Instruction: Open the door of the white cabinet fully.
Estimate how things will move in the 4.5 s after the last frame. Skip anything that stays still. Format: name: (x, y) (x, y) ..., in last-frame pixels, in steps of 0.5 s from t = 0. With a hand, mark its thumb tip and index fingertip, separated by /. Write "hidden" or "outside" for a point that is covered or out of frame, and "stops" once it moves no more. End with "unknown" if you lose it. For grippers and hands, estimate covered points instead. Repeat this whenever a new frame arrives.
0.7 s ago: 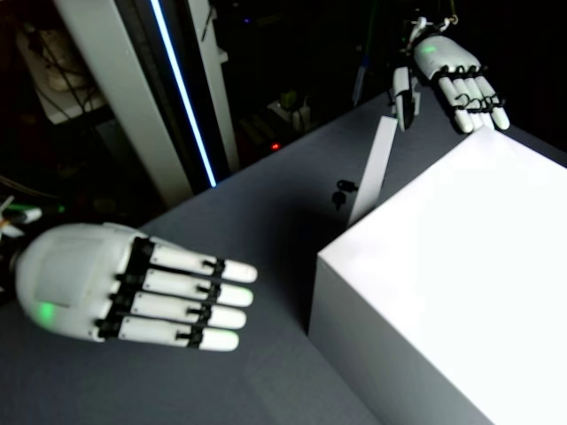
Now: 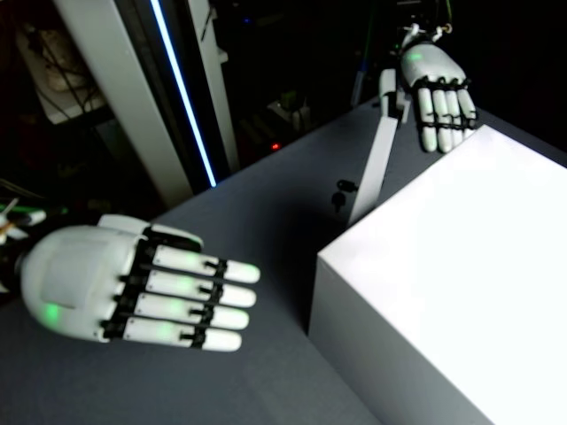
white cabinet door: (368, 180) (368, 180) (363, 180) (351, 181) (329, 185) (316, 190) (301, 198) (282, 211) (268, 222) (262, 227)
right robot hand: (388, 131)/(431, 150) (373, 141)/(407, 163) (361, 146)/(387, 171) (352, 143)/(373, 170) (339, 151)/(355, 178) (320, 160)/(331, 186) (300, 167)/(304, 188) (283, 173)/(282, 190) (280, 174)/(276, 193) (292, 167)/(285, 193)

